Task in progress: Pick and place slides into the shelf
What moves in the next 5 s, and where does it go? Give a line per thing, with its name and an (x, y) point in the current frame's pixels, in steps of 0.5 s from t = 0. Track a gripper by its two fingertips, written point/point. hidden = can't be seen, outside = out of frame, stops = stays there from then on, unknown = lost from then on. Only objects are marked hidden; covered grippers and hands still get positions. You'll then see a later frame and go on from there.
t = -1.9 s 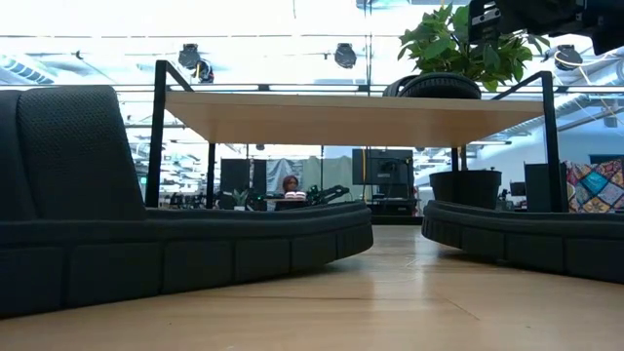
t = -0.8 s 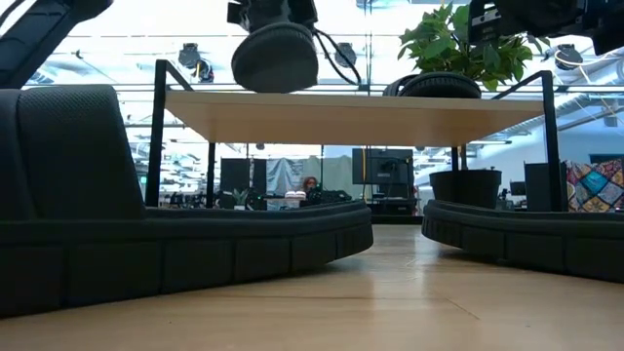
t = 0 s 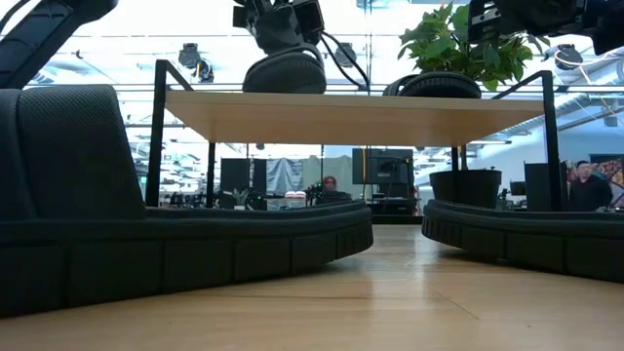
robot's left gripper: (295, 46)/(295, 46) (303, 48)/(303, 48) (309, 76)/(309, 76) (312, 90)/(308, 70) (311, 78)/(299, 38) outside outside (190, 30)/(190, 30) (179, 74)/(179, 74) (175, 111)/(175, 110) (180, 124)/(180, 124)
robot's right gripper: outside outside outside outside outside outside outside (474, 6)/(474, 6) (489, 53)/(489, 53) (497, 72)/(497, 72) (497, 83)/(497, 83)

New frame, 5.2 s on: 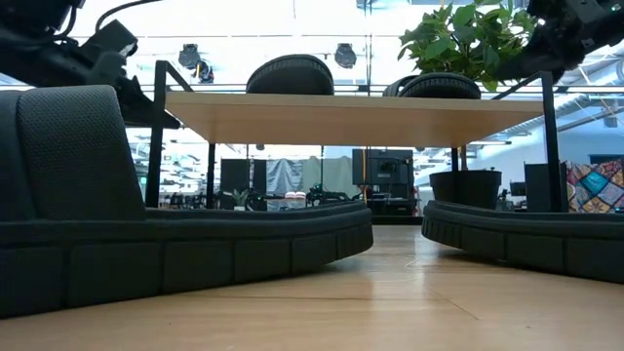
robot's left gripper: (180, 123)/(180, 123) (180, 116)/(180, 116) (186, 97)/(187, 97) (184, 106)/(184, 107) (185, 106)/(185, 106) (182, 113)/(182, 113) (183, 113)/(183, 113) (183, 112)/(183, 112) (183, 113)/(183, 113) (174, 133)/(173, 134) (177, 125)/(177, 126)
robot's right gripper: (494, 80)/(494, 80) outside outside outside outside outside outside outside outside outside outside

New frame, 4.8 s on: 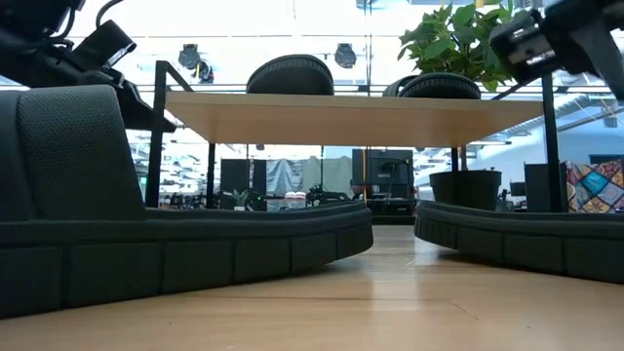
black slide sandal: (543, 239) (545, 238) (556, 197) (542, 195) (521, 211) (513, 214) stops
robot's right gripper: outside/(622, 83) outside outside (585, 130)/(583, 131) (514, 146)/(498, 154) (537, 46)/(480, 85) outside outside outside/(553, 86) (569, 155)/(516, 118) (543, 180)/(502, 148)

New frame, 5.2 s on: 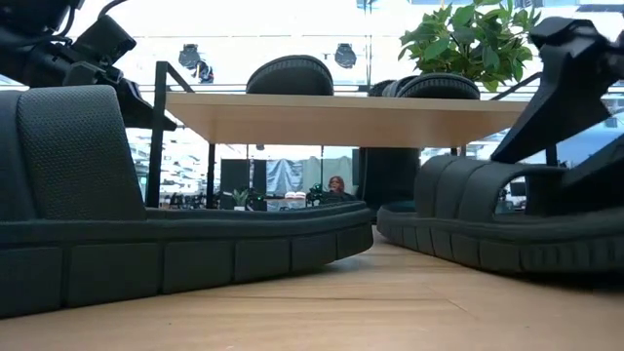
black slide sandal: (507, 214) (502, 203) (487, 170) (494, 194) (495, 209) stops
robot's left gripper: (177, 126)/(176, 126) (177, 126)/(176, 126) (177, 126)/(176, 126) (177, 126)/(176, 126) (177, 126)/(176, 126) (177, 126)/(176, 126) (184, 97)/(184, 98) (185, 62)/(185, 62) (179, 69)/(179, 69) (169, 76)/(169, 76) (164, 102)/(164, 102)
robot's right gripper: (535, 191)/(499, 159) (481, 182)/(480, 180) (455, 138)/(455, 138) (470, 174)/(470, 174) (493, 218)/(488, 201) (504, 201)/(490, 167) (539, 62)/(520, 41) outside (539, 83)/(539, 83) (548, 113)/(548, 113) (540, 110)/(540, 110)

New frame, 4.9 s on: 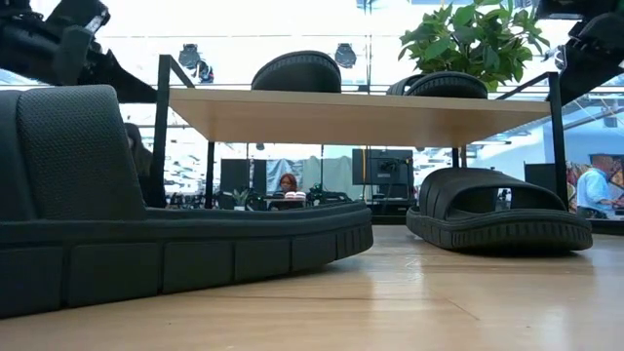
black slide sandal: (297, 72) (290, 71) (282, 70) (279, 68) (278, 66) stops
black slide sandal: (439, 86) (434, 84) (430, 82) (431, 78) (432, 76) stops
robot's left gripper: (166, 97)/(166, 97) (161, 97)/(161, 95) (174, 92)/(173, 90) (174, 81)/(173, 79) (174, 88)/(173, 86) (179, 94)/(178, 93) (177, 96)/(176, 95) (166, 94)/(166, 94) (166, 97)/(166, 96) (161, 108)/(161, 108) (164, 101)/(164, 101)
robot's right gripper: (543, 111)/(543, 111) (524, 100)/(524, 100) (522, 98)/(522, 98) (525, 96)/(525, 96) (531, 95)/(531, 95) (538, 89)/(538, 89) (541, 89)/(541, 89) (546, 97)/(546, 97) (547, 98)/(547, 98) (563, 111)/(563, 111) (549, 106)/(549, 106)

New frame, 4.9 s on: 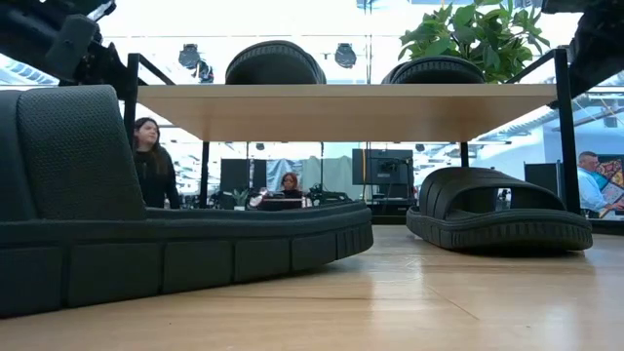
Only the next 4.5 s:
black slide sandal: (498, 213) (498, 213) (498, 213) (496, 212) (493, 212) (475, 212) stops
robot's left gripper: (164, 101)/(164, 101) (157, 91)/(157, 91) (156, 84)/(157, 84) (157, 84)/(157, 84) (156, 85)/(156, 85) (156, 86)/(156, 86) (151, 93)/(151, 93) (88, 69)/(87, 69) outside outside
robot's right gripper: (552, 107)/(552, 107) outside outside outside (579, 228)/(579, 228) (549, 238)/(549, 238) outside outside outside outside

